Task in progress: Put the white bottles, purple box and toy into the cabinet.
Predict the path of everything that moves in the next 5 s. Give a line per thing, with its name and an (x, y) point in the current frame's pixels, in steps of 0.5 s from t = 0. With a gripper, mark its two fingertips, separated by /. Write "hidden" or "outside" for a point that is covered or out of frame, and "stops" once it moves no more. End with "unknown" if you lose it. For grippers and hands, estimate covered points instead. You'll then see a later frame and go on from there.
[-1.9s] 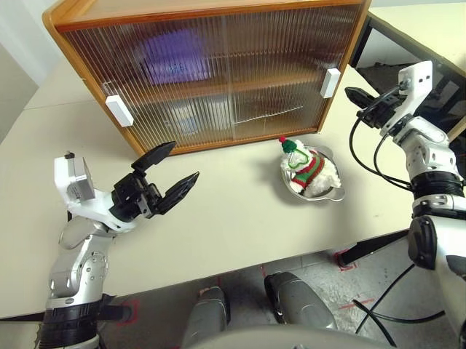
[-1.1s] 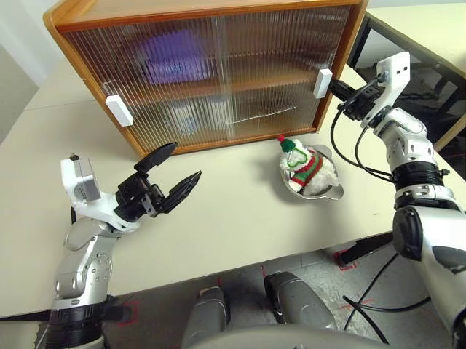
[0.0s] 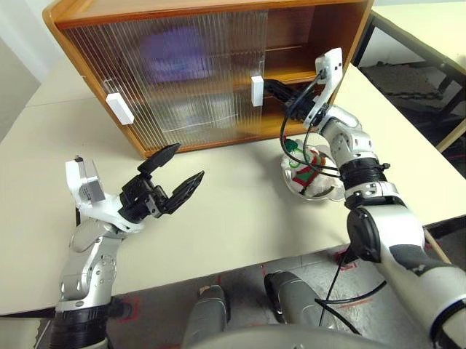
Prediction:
ribbed glass sliding door with white handle: (195, 78) (190, 77) (189, 76) (186, 76) stops
white plush toy with green hat: (311, 169) (314, 169) (318, 170) (318, 171) (316, 171) (314, 172) (314, 173) (317, 172) (317, 172) (318, 168) (323, 99)
steel bowl with handles: (312, 173) (316, 174) stops
right gripper: (261, 84)/(264, 80) (276, 94)/(280, 86) (299, 108)/(305, 94) (325, 135)/(326, 114) (317, 153)/(321, 133) (310, 171)/(315, 152) (311, 172)/(314, 156) (318, 175)/(318, 151) (315, 182)/(321, 152) (317, 166)/(318, 161) (325, 103)/(325, 98)

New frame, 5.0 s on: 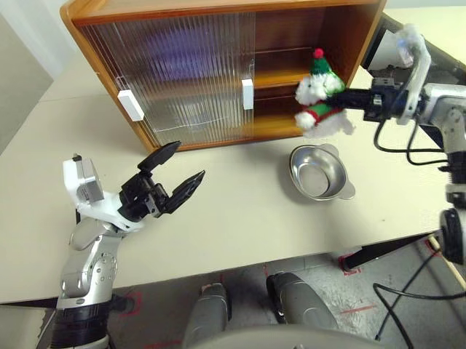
ribbed glass sliding door with white handle: (183, 77) (183, 77) (183, 77) (175, 78) (172, 79) (163, 81) (165, 81) (168, 79) (171, 79) (177, 78) (181, 77)
white plush toy with green hat: (323, 99) (315, 55) (324, 38) (311, 41) (308, 41) (297, 44) (292, 49) (286, 45) (275, 44) (280, 48) (285, 52)
steel bowl with handles: (319, 172) (320, 172) (319, 172) (313, 170) (312, 170) (306, 170) (305, 168) (308, 169) (311, 169) (315, 170) (317, 171)
right gripper: (325, 103)/(325, 98) (315, 55)/(317, 51) (325, 33)/(328, 30) (309, 36)/(312, 33) (305, 37)/(308, 34) (295, 40)/(298, 37) (291, 47)/(296, 43) (282, 47)/(294, 41) (278, 41)/(301, 36) (311, 75)/(323, 68) (348, 121)/(350, 112)

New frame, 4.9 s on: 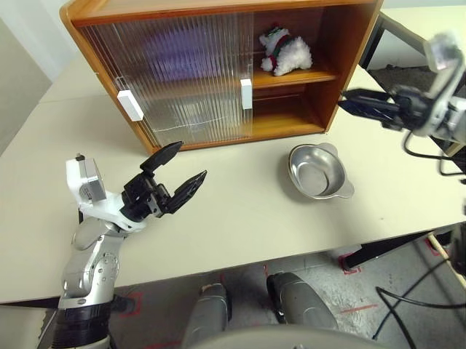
steel bowl with handles: (317, 171) (316, 171) (317, 172) (311, 168) (303, 156) (295, 140) (288, 121) (283, 108) (284, 104) stops
left gripper: (183, 142)/(207, 170) (186, 144)/(209, 174) (186, 144)/(210, 174) (186, 142)/(210, 173) (186, 141)/(209, 171) (186, 140)/(209, 170) (186, 139)/(209, 170) (186, 138)/(209, 169) (186, 137)/(209, 168) (185, 137)/(209, 167) (187, 140)/(201, 157)
right gripper: (338, 103)/(341, 93) (360, 176)/(362, 172) (345, 186)/(346, 184) (331, 180)/(333, 178) (328, 166)/(329, 164) (319, 149)/(320, 147) (306, 129)/(308, 127) (297, 116)/(298, 114) (286, 110)/(288, 107) (285, 109)/(287, 106) (301, 125)/(303, 123)

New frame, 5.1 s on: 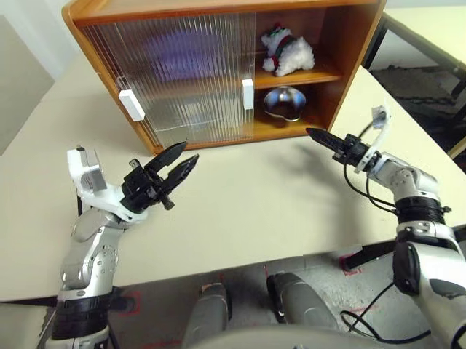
ribbed glass sliding door with white handle: (183, 77) (187, 78) (186, 78) (184, 79) (173, 82) (167, 82) (174, 79) (183, 76) stops
white plush toy with green hat: (287, 52) (288, 55) (288, 55) (286, 55) (274, 55) (270, 54) (278, 50) (287, 51) stops
steel bowl with handles: (285, 103) (285, 105) (285, 105) (283, 105) (273, 104) (270, 103) (277, 101) (285, 101) stops
left gripper: (187, 142)/(199, 154) (197, 127)/(199, 129) (212, 108)/(215, 111) (226, 97)/(228, 100) (221, 112)/(223, 115) (185, 130)/(203, 144) (151, 142)/(181, 163) (149, 141)/(179, 162) (155, 140)/(185, 162) (157, 140)/(186, 163) (159, 141)/(187, 164)
right gripper: (306, 130)/(307, 128) (319, 163)/(322, 144) (315, 171)/(318, 146) (316, 174)/(318, 146) (307, 170)/(309, 142) (267, 139)/(270, 127) (219, 106)/(221, 104) (208, 101)/(209, 99) (213, 102)/(214, 100) (221, 108)/(223, 105) (230, 113)/(231, 111)

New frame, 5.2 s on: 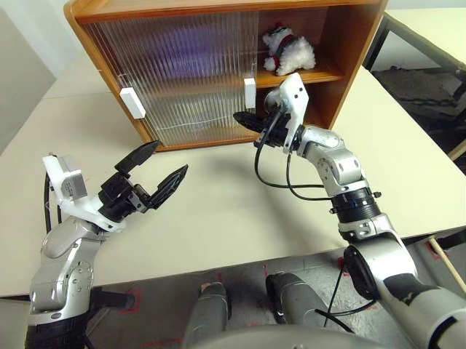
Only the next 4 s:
ribbed glass sliding door with white handle: (185, 76) (190, 75) (195, 74) (218, 73) (252, 72) (282, 71) (292, 71) (301, 71) (304, 72)
left gripper: (159, 141)/(188, 164) (159, 141)/(187, 165) (159, 142)/(187, 165) (162, 140)/(189, 164) (163, 139)/(190, 163) (163, 140)/(190, 164) (139, 147)/(170, 165) (46, 162)/(91, 161) (21, 161)/(66, 156)
right gripper: (233, 116)/(234, 113) (232, 110)/(234, 107) (235, 96)/(237, 93) (259, 92)/(261, 89) (286, 88)/(289, 85) (306, 88)/(308, 86) (309, 102)/(312, 97) (340, 139)/(352, 125) (374, 117)/(397, 113)

